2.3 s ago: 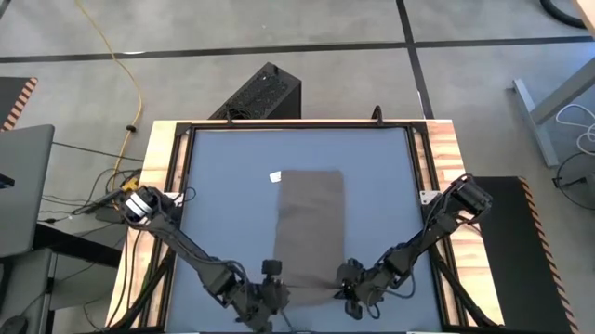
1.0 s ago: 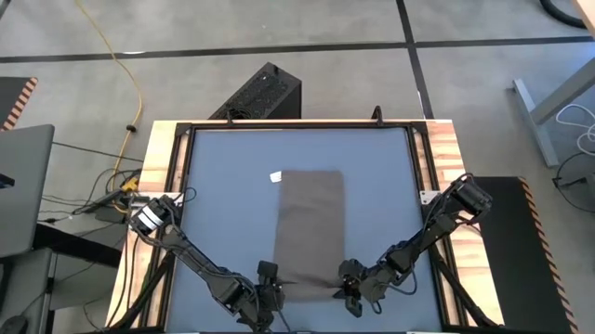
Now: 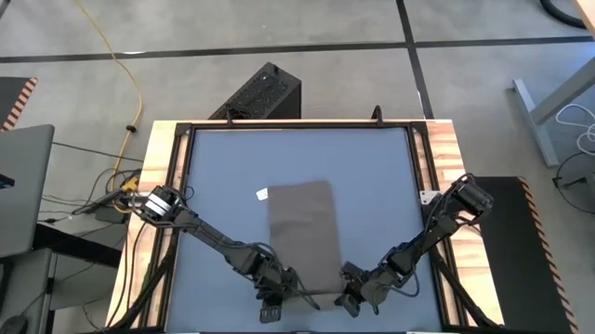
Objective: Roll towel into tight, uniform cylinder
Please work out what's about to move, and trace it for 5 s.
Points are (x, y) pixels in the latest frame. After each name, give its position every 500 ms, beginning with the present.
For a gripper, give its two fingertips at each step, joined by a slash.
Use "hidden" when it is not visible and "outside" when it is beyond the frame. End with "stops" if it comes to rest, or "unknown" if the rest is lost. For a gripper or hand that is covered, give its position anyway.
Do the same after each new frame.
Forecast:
robot's left gripper: (273, 308)/(273, 310) (271, 297)/(272, 308) (273, 288)/(272, 301) (300, 292)/(300, 305) (298, 289)/(298, 299) (298, 291)/(297, 298) (301, 288)/(301, 293) (302, 288)/(302, 293) (300, 288)/(300, 294) (299, 287)/(297, 295) (291, 309)/(289, 318)
robot's right gripper: (341, 307)/(342, 306) (342, 303)/(343, 301) (340, 298)/(341, 297) (339, 297)/(340, 296) (336, 294)/(338, 291) (346, 289)/(352, 281) (351, 305)/(347, 289) (341, 301)/(337, 288) (339, 297)/(337, 286) (339, 294)/(339, 292) (341, 302)/(341, 299)

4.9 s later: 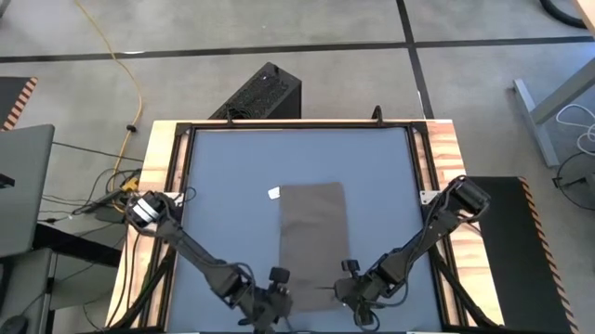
robot's left gripper: (295, 304)/(292, 313) (287, 307)/(283, 316) (284, 294)/(280, 307) (279, 289)/(279, 290) (278, 323)/(278, 323) (279, 317)/(279, 317) (280, 305)/(280, 307) (276, 277)/(276, 281) (306, 295)/(305, 299) (302, 290)/(302, 290) (302, 292)/(302, 292)
robot's right gripper: (342, 302)/(341, 300) (339, 302)/(338, 299) (338, 303)/(338, 300) (342, 308)/(342, 305) (353, 317)/(353, 314) (349, 307)/(349, 305) (343, 296)/(344, 294) (338, 290)/(339, 288) (337, 289)/(338, 287) (337, 292)/(338, 290) (333, 296)/(333, 294)

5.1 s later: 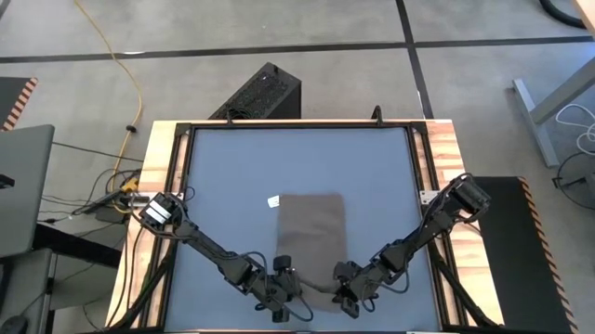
gray towel with white tag: (311, 252) (309, 251) (306, 250) (304, 250) (299, 251) (300, 253) (303, 254) (301, 252) (297, 256) (293, 262) (289, 266)
robot's left gripper: (302, 292)/(302, 292) (298, 296)/(298, 296) (299, 291)/(299, 291) (300, 288)/(300, 288) (297, 295)/(297, 295) (295, 293)/(295, 293) (292, 306)/(291, 311) (290, 296)/(288, 312) (284, 294)/(283, 303) (278, 315)/(277, 316) (275, 319)/(275, 320)
robot's right gripper: (333, 297)/(334, 293) (343, 287)/(347, 274) (350, 291)/(348, 274) (346, 298)/(342, 281) (341, 290)/(339, 277) (344, 295)/(344, 293) (341, 288)/(341, 287) (340, 287)/(340, 286) (339, 286)/(339, 285) (341, 292)/(342, 290) (341, 292)/(343, 287)

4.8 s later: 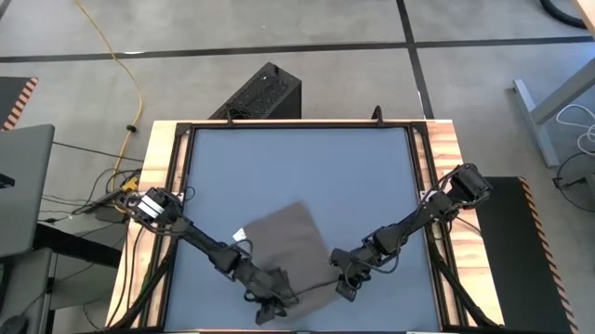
robot's left gripper: (278, 318)/(278, 319) (275, 320)/(275, 320) (276, 318)/(276, 319) (277, 317)/(277, 318) (271, 322)/(270, 327) (271, 301)/(270, 307) (270, 303)/(269, 309) (261, 302)/(260, 308) (278, 300)/(276, 307) (287, 310)/(285, 318) (283, 308)/(281, 321)
robot's right gripper: (340, 290)/(341, 288) (347, 292)/(348, 283) (344, 305)/(339, 292) (334, 304)/(330, 293) (326, 295)/(326, 294) (335, 309)/(335, 307) (329, 292)/(329, 290) (326, 285)/(326, 284) stops

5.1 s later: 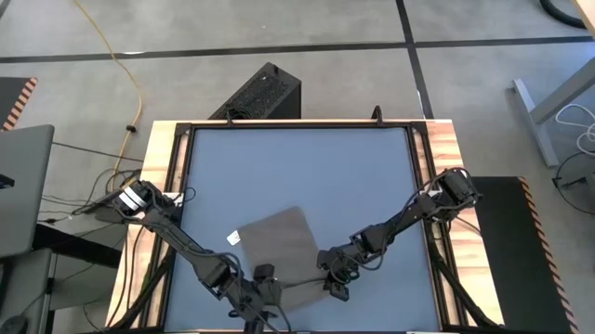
gray towel with white tag: (281, 263) (281, 263) (281, 263) (274, 269) (274, 270) (272, 270) (270, 271) (268, 271) (279, 271) stops
robot's left gripper: (281, 303)/(279, 318) (274, 303)/(272, 321) (267, 299)/(269, 312) (263, 317)/(263, 318) (261, 319)/(261, 320) (261, 320)/(261, 321) (261, 323)/(261, 324) (262, 325)/(262, 326) (266, 319)/(266, 320) (258, 320)/(258, 324) (252, 313)/(251, 320)
robot's right gripper: (324, 285)/(325, 283) (325, 286)/(325, 284) (324, 287)/(324, 285) (318, 290)/(318, 287) (323, 289)/(323, 282) (330, 308)/(325, 296) (319, 306)/(314, 295) (311, 287)/(309, 282) (331, 299)/(331, 297) (322, 294)/(322, 293) (321, 294)/(322, 293)

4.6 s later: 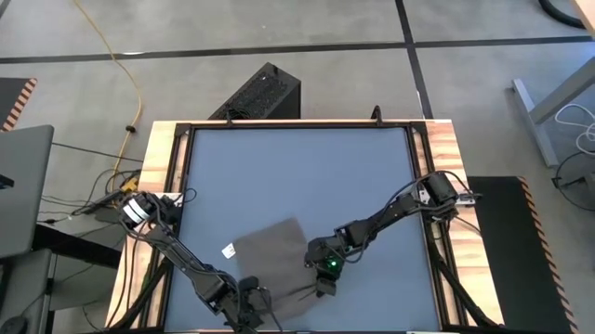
gray towel with white tag: (276, 271) (276, 271) (276, 271) (276, 271) (273, 269) (268, 271) (265, 274) stops
robot's left gripper: (257, 318)/(257, 324) (250, 315)/(249, 322) (276, 295)/(277, 303) (309, 296)/(309, 303) (305, 294)/(305, 295) (304, 295)/(304, 295) (300, 301)/(300, 301) stops
robot's right gripper: (322, 294)/(322, 293) (321, 295)/(322, 294) (320, 295)/(321, 294) (319, 295)/(320, 294) (317, 294)/(317, 291) (323, 284)/(322, 278) (320, 306)/(317, 302) (311, 299)/(308, 294) (317, 300)/(310, 286) (312, 295)/(306, 282) (305, 292)/(305, 291)

